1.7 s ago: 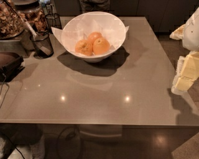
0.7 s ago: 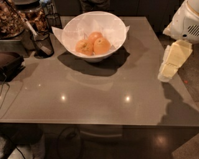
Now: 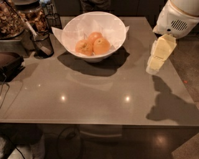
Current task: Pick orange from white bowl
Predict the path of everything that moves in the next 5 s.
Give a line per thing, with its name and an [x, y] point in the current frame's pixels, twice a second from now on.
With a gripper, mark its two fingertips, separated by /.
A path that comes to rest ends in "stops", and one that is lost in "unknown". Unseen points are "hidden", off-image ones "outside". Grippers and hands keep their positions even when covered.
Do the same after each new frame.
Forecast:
robot gripper: [151, 72]/[154, 31] [142, 64]/[149, 28] [135, 55]/[145, 23] [129, 48]/[140, 19] [122, 45]/[134, 18] [108, 42]/[118, 17] [105, 41]/[114, 17] [100, 41]/[108, 19] [99, 42]/[105, 21] [97, 45]/[103, 25] [96, 48]/[102, 29]

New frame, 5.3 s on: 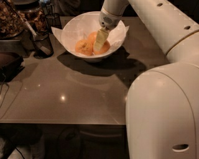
orange: [101, 46] [101, 46] [101, 46] [101, 46] [101, 46] [102, 45] [105, 41] [105, 37] [105, 33] [103, 36] [101, 39]
robot gripper: [96, 50]/[102, 31] [97, 52]/[102, 34] [98, 53]/[102, 36] [97, 53]/[101, 38] [97, 53]/[101, 40] [98, 52]/[102, 39] [100, 49]/[104, 36] [100, 46]/[103, 33] [100, 43]/[103, 30] [98, 47]/[101, 31] [95, 51]/[98, 33]

